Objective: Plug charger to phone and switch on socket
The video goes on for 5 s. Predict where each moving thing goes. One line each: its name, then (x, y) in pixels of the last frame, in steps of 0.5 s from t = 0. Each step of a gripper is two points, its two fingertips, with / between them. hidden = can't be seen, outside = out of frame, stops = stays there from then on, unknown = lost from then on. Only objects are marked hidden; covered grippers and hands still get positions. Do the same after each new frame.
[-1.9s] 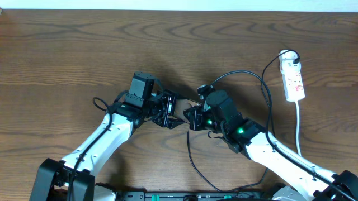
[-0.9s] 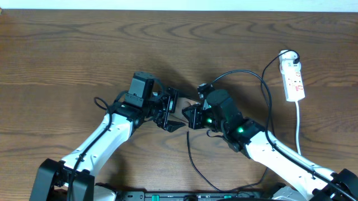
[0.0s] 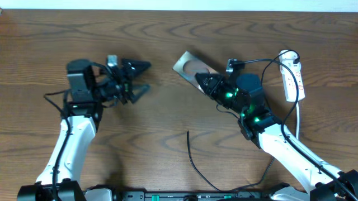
Galaxy smartphone: (197, 75) (194, 60) (181, 62) (173, 68) (168, 73) (166, 76) (165, 77) (165, 77) (164, 76) (132, 73) (117, 80)
robot's left gripper: (147, 81)/(148, 62) (136, 56)/(133, 40) (152, 56)/(151, 41) (156, 55)/(157, 41) (155, 58)/(156, 44) (155, 56)/(156, 47) (155, 52)/(155, 51) (155, 52)/(155, 51) (155, 52)/(155, 51) (119, 46)/(119, 45) (106, 55)/(106, 54)
robot's right gripper: (197, 74)/(197, 75) (195, 60)/(195, 61) (182, 65)/(182, 66) (173, 71)/(173, 71) (167, 76)/(167, 76) (164, 79)/(163, 79) (163, 79)/(163, 79) (163, 79)/(163, 80) (165, 69)/(163, 86) (163, 70)/(165, 84) (163, 77)/(175, 82)

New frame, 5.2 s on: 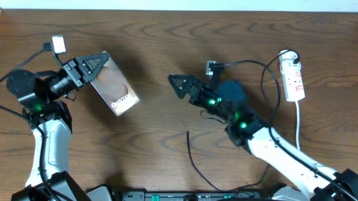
robot's right gripper: (171, 78)/(185, 85) (175, 103)/(196, 109) (173, 126)/(196, 128) (177, 136)/(200, 139) (178, 143)/(201, 145) (185, 143)/(199, 144) (184, 140)/(200, 141) (183, 138)/(198, 138) (181, 142)/(194, 141) (185, 142)/(193, 142) (188, 143)/(191, 143)

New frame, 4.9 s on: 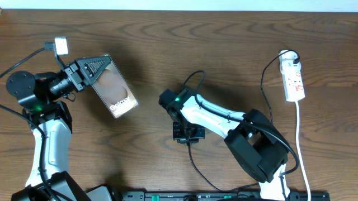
Galaxy smartphone: (112, 86) (112, 86) (112, 86) (112, 83) (112, 80) (111, 77) (110, 77) stops
black charger cable: (267, 169) (267, 169) (267, 169) (257, 160) (247, 151) (238, 142) (237, 142) (237, 141) (237, 141) (244, 148) (266, 162)
robot's left gripper: (108, 58)/(108, 59) (108, 59)/(109, 59) (108, 59)/(109, 59) (109, 59)/(109, 59) (108, 58)/(108, 58) (101, 49)/(101, 48) stops
robot's right gripper: (188, 143)/(191, 143) (189, 143)/(190, 143) (188, 142)/(188, 142) (153, 134)/(153, 134) (146, 132)/(146, 132) (139, 118)/(139, 118) (140, 116)/(140, 116) (136, 120)/(136, 120) (135, 120)/(135, 120) (154, 108)/(154, 108) (194, 120)/(194, 120)

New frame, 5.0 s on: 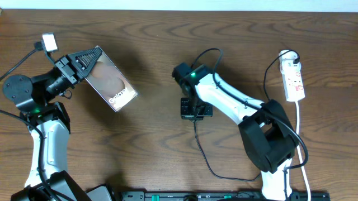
black charger cable: (266, 162) (266, 162) (266, 163) (266, 163) (262, 162) (250, 156) (244, 152) (240, 149) (236, 145) stops
robot's left gripper: (99, 50)/(99, 50) (100, 51)/(100, 51) (100, 51)/(100, 51) (100, 51)/(100, 51) (100, 52)/(100, 52) (101, 52)/(101, 52) (101, 52)/(101, 52) (107, 53)/(107, 53) (105, 51)/(105, 51) (98, 50)/(98, 50) (94, 52)/(94, 52)
robot's right gripper: (194, 120)/(194, 120) (190, 124)/(199, 124) (187, 120)/(196, 121) (189, 122)/(195, 122) (185, 125)/(185, 125) (152, 126)/(152, 126) (149, 121)/(149, 121) (139, 120)/(139, 120) (134, 115)/(134, 115) (133, 113)/(133, 113) (132, 112)/(132, 111)

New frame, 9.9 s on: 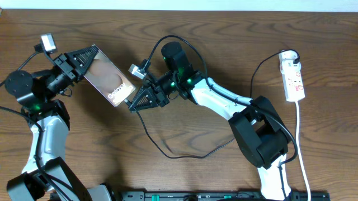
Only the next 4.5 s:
robot's right gripper: (131, 108)/(131, 108) (131, 108)/(131, 108) (132, 107)/(132, 107) (132, 107)/(132, 107) (132, 106)/(132, 106) (130, 105)/(130, 105) (130, 102)/(130, 102) (132, 98)/(132, 98) (130, 100)/(130, 100) (130, 101)/(130, 101)

